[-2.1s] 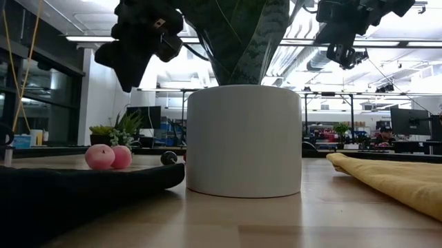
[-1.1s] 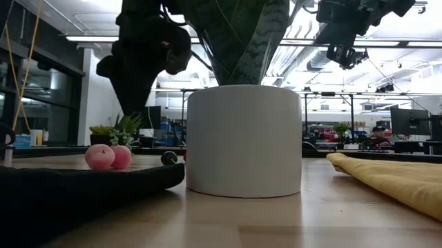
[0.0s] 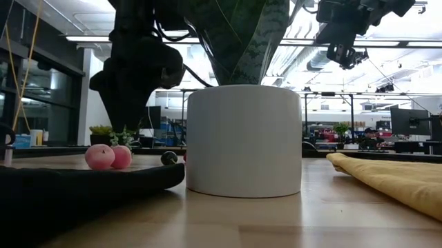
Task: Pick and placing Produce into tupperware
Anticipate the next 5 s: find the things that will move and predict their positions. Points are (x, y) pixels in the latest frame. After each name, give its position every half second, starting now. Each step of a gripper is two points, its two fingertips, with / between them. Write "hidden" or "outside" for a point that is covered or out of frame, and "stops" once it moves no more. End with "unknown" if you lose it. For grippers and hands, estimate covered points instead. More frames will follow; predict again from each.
robot's left gripper: (118, 131)/(130, 130) (120, 132)/(132, 130) (106, 145)/(118, 145) (115, 146)/(127, 145) (114, 154)/(126, 154) (118, 154)/(130, 154) (118, 154)/(130, 154) (112, 160)/(123, 160) (111, 165)/(123, 166) stops

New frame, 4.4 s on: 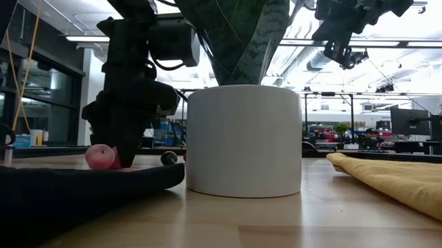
pink peach: (117, 158) (117, 158) (117, 158) (120, 154) (125, 147) (146, 113) (168, 79) (178, 45) (173, 27) hidden hidden
pink peach: (100, 158) (100, 158) (100, 158) (102, 158) (104, 158) (111, 158) (118, 158) (120, 158) stops
robot's left gripper: (112, 165)/(126, 166) (112, 164)/(126, 166) (112, 164)/(126, 166) (115, 165)/(122, 166) (124, 155)/(131, 155) (145, 122)/(152, 122) (164, 88)/(171, 87) (175, 55)/(181, 52) (170, 36)/(175, 32) (159, 3)/outside outside
robot's right gripper: (313, 39)/(313, 39) (313, 39)/(313, 39) (313, 39)/(313, 39) (313, 39)/(313, 39) (313, 39)/(313, 39) (313, 39)/(313, 39) (313, 39)/(313, 39) (313, 39)/(313, 39) (312, 38)/(312, 38) (306, 38)/(306, 38) (301, 32)/(301, 32)

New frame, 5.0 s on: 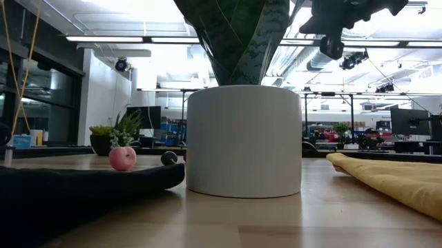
robot's left gripper: outside outside (196, 6)/outside (212, 34)/(213, 27) (220, 51)/(223, 46) (228, 66)/(231, 61) (230, 67)/(233, 63) (226, 68)/(230, 63) (225, 69)/(229, 65) (236, 81)/(240, 77) (244, 90)/(248, 87)
robot's right gripper: (301, 32)/(301, 32) (298, 31)/(298, 31) (297, 33)/(297, 33) (296, 36)/(296, 36) stops

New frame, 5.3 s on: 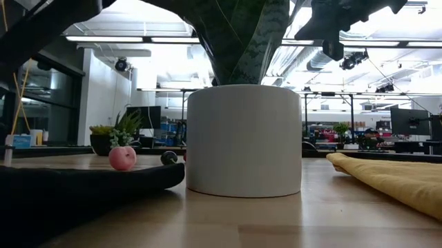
robot's left gripper: (244, 97)/(248, 93) (246, 102)/(250, 99) (247, 108)/(251, 105) (253, 114)/(256, 111) (255, 113)/(258, 110) (254, 113)/(257, 111) (254, 113)/(257, 110) (254, 113)/(257, 110) (253, 113)/(258, 110) (253, 113)/(258, 110) (253, 109)/(256, 106)

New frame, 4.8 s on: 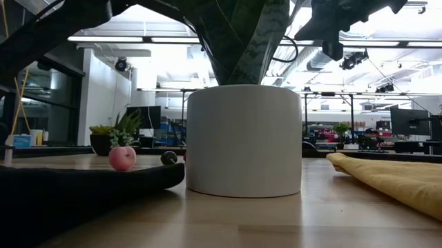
robot's left gripper: (253, 113)/(258, 110) (249, 96)/(249, 95) (237, 71)/(237, 71) (213, 53)/(213, 53) (182, 33)/(182, 33) (161, 15)/(161, 15) (133, 34)/(133, 33) (113, 60)/(113, 60) (89, 102)/(89, 102) (103, 105)/(98, 102) (121, 108)/(108, 102)

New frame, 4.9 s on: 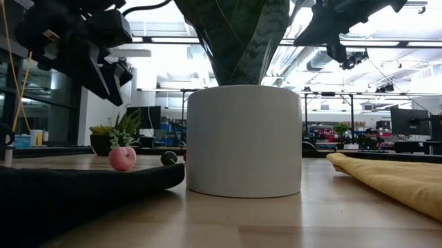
pink peach: (122, 158) (122, 158) (122, 158) (122, 158) (122, 158) (122, 158) (122, 158) (122, 158) (119, 158) (127, 149) (147, 131)
robot's left gripper: (119, 105)/(107, 99) (125, 121)/(107, 118) (132, 134)/(112, 135) (135, 140)/(107, 140) (133, 145)/(101, 146) (136, 154)/(104, 156) (140, 158)/(108, 161) (138, 159)/(108, 162) (129, 161)/(110, 162) (139, 152)/(124, 153) (153, 135)/(140, 135)

